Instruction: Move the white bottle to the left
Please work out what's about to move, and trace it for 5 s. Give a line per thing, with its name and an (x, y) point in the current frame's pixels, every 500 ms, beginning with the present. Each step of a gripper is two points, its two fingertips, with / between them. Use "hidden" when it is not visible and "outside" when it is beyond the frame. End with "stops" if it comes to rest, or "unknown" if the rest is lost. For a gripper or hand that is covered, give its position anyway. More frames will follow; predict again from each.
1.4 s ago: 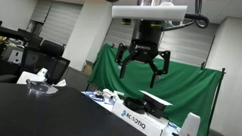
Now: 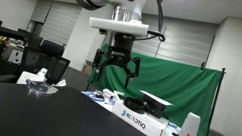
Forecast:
white pill bottle: hidden hidden hidden hidden hidden hidden hidden hidden hidden (89, 118) (84, 100)
black Robotiq gripper: (99, 81)/(125, 89) (83, 99)/(112, 108) (71, 112)/(101, 123) (66, 122)/(95, 134) (66, 127)/(96, 134) (66, 132)/(97, 134) (67, 134)/(99, 134) (74, 128)/(99, 129) (81, 120)/(98, 122) (85, 109)/(97, 112) (81, 93)/(91, 95)

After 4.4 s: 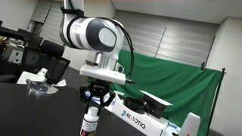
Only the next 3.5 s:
white pill bottle: (90, 123) (85, 101) (82, 99) (80, 102) (76, 108) (73, 112) (71, 115) (70, 116)
black Robotiq gripper: (86, 114)/(98, 117) (82, 94)/(92, 96) (80, 92)/(89, 94) (78, 94)/(87, 97) (74, 101)/(83, 103) (72, 105)/(81, 107) (69, 108)/(79, 110) (69, 102)/(84, 106)

